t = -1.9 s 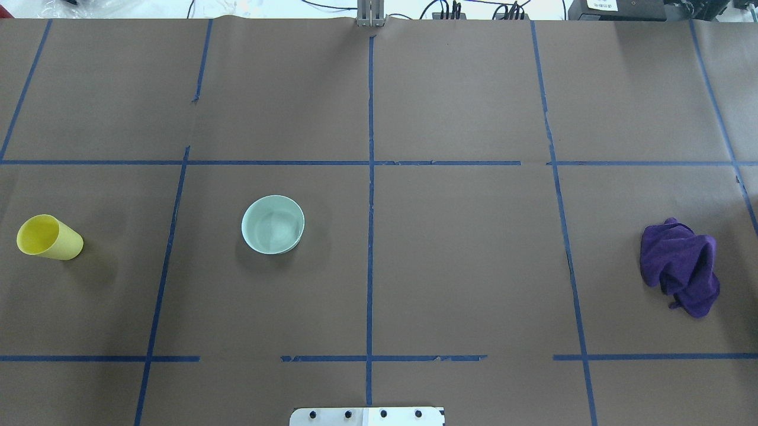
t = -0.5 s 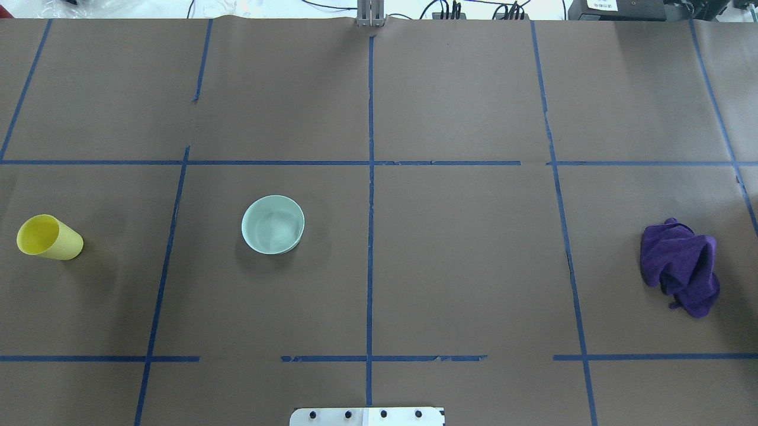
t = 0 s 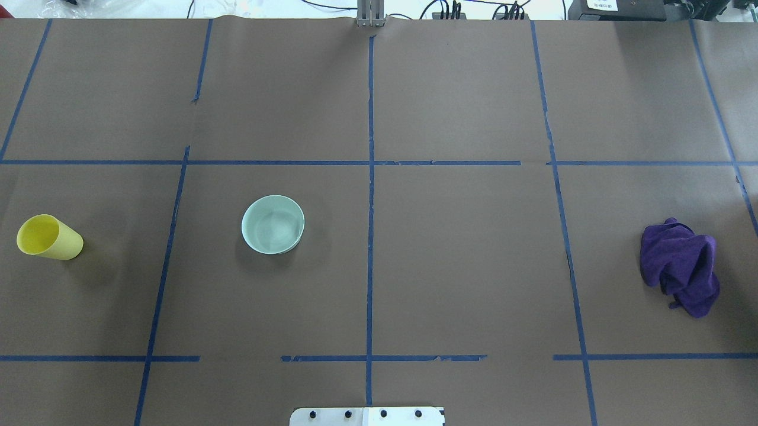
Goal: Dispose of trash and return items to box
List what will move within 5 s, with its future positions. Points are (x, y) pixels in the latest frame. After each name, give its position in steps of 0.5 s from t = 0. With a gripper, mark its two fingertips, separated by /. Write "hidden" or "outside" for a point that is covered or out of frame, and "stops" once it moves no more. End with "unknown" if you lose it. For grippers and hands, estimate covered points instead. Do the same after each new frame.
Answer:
yellow cup: (50, 238) (50, 238) (50, 238) (50, 238) (52, 239) (22, 235) hidden hidden hidden hidden hidden
left gripper: outside (25, 189)/(7, 195) (21, 218)/(3, 223) (37, 233)/(21, 237) (36, 236)/(24, 239) outside outside outside outside outside outside

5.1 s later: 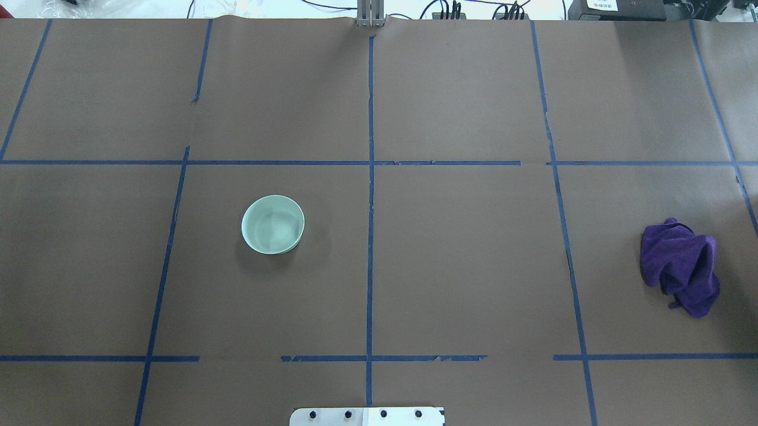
purple cloth: (680, 265) (680, 265) (680, 265) (680, 265) (682, 264) (698, 255) hidden hidden hidden hidden hidden
right gripper: outside outside (702, 155)/(719, 155) (670, 219)/(684, 224) (685, 254)/(698, 262) (713, 238)/(722, 242) outside outside outside outside outside

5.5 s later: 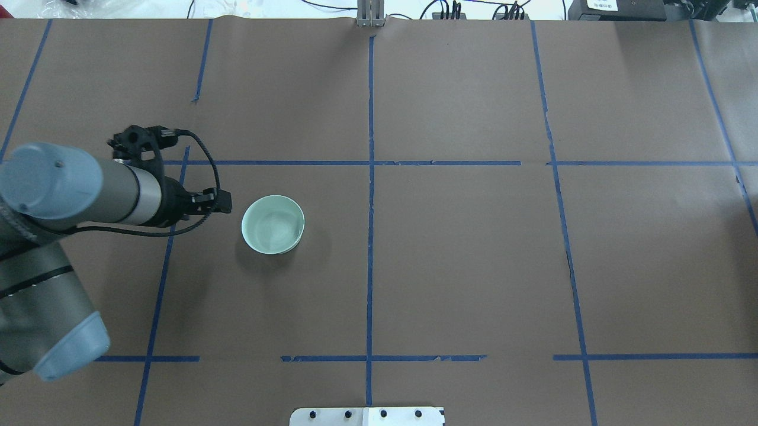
pale green bowl: (272, 225) (272, 225) (275, 224) (257, 213) hidden hidden hidden hidden hidden hidden hidden
left gripper: (231, 205)/(220, 199) (261, 218)/(248, 214) (264, 219)/(255, 217) (239, 207)/(231, 206) outside outside outside outside outside outside outside

